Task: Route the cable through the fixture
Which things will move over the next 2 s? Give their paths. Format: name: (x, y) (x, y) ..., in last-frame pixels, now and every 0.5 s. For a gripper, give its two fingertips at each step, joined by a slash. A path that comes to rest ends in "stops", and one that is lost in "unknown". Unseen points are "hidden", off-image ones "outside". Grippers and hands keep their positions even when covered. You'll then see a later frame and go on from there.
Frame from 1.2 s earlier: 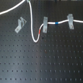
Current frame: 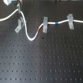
white cable: (38, 31) (38, 31) (37, 31) (37, 30) (37, 28)
robot gripper: (20, 13)/(21, 12) (19, 16)/(20, 15) (18, 18)/(19, 17) (17, 20)/(18, 19) (15, 22)/(17, 21)

